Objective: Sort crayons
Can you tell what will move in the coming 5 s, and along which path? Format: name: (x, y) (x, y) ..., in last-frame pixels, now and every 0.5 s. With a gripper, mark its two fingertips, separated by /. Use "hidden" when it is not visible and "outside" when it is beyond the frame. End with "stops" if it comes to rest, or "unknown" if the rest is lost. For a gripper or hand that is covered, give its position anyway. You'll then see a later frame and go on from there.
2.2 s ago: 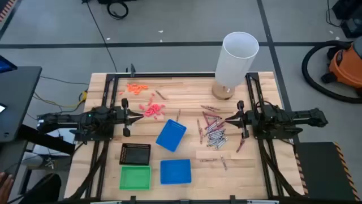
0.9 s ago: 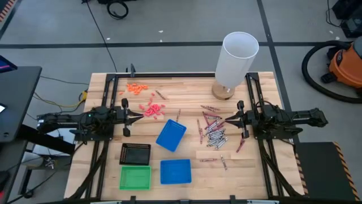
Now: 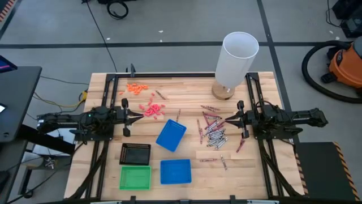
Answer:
robot's left gripper: (143, 116)/(143, 117) (143, 116)/(143, 117) (143, 116)/(143, 117) (143, 116)/(143, 117) (143, 113)/(143, 115) (140, 110)/(140, 111) (137, 108)/(137, 109) (141, 109)/(141, 110) (146, 111)/(146, 113) (149, 112)/(149, 114) (149, 111)/(150, 117)
robot's right gripper: (225, 121)/(225, 120) (225, 121)/(225, 120) (225, 121)/(225, 120) (225, 121)/(225, 120) (226, 120)/(226, 119) (230, 112)/(230, 111) (232, 111)/(232, 110) (227, 111)/(227, 110) (219, 111)/(219, 109) (207, 110)/(207, 109) (202, 115)/(203, 112)

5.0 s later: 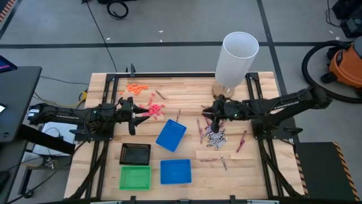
robot's right gripper: (202, 115)/(203, 112) (203, 121)/(205, 115) (203, 122)/(205, 116) (197, 122)/(199, 115) (201, 123)/(203, 117) (205, 126)/(207, 120) (205, 128)/(207, 123) (197, 127)/(200, 123) (198, 126)/(201, 122) (197, 126)/(199, 124) (198, 125)/(198, 124)

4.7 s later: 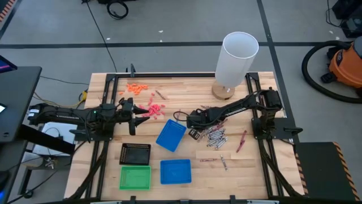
robot's right gripper: (197, 125)/(198, 124) (199, 123)/(199, 122) (200, 118)/(200, 117) (194, 115)/(195, 115) (176, 128)/(177, 127) (171, 136)/(170, 136) (173, 133)/(172, 129) (192, 123)/(193, 119) (198, 140)/(198, 136) (199, 144)/(198, 140) (200, 144)/(199, 140)

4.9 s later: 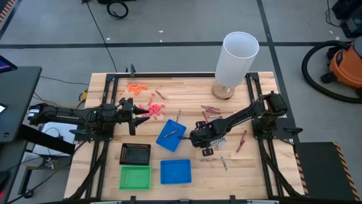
robot's right gripper: (200, 144)/(199, 140) (198, 141)/(197, 139) (193, 135)/(192, 133) (190, 130)/(189, 129) (176, 131)/(176, 129) (166, 130)/(166, 129) (169, 129)/(169, 127) (171, 128)/(171, 127) (174, 130)/(174, 127) (191, 119)/(192, 116) (204, 121)/(206, 119)

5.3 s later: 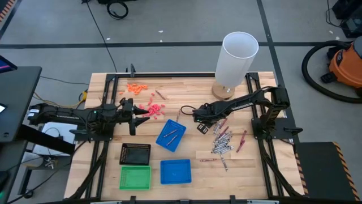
magenta crayon: hidden hidden hidden hidden (199, 111) (193, 113) (186, 123) (183, 146) (176, 167) stops
robot's right gripper: (207, 122)/(209, 120) (207, 123)/(209, 120) (207, 123)/(208, 123) (206, 120)/(206, 119) (205, 116)/(205, 115) (197, 117)/(197, 117) (191, 124)/(191, 124) (182, 147)/(182, 146) (178, 171)/(178, 170) (179, 173)/(179, 169) (200, 164)/(200, 160)

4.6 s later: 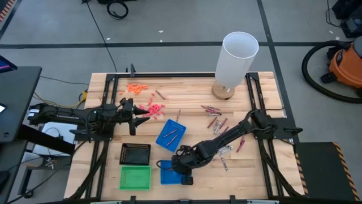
robot's right gripper: (180, 172)/(180, 168) (204, 163)/(204, 159) (210, 162)/(210, 158) (210, 160)/(210, 159) (203, 148)/(203, 147) (182, 137)/(182, 136) (174, 133)/(174, 132) (174, 133)/(173, 130) (173, 128)/(172, 124) (190, 125)/(190, 121) (209, 131)/(208, 127)

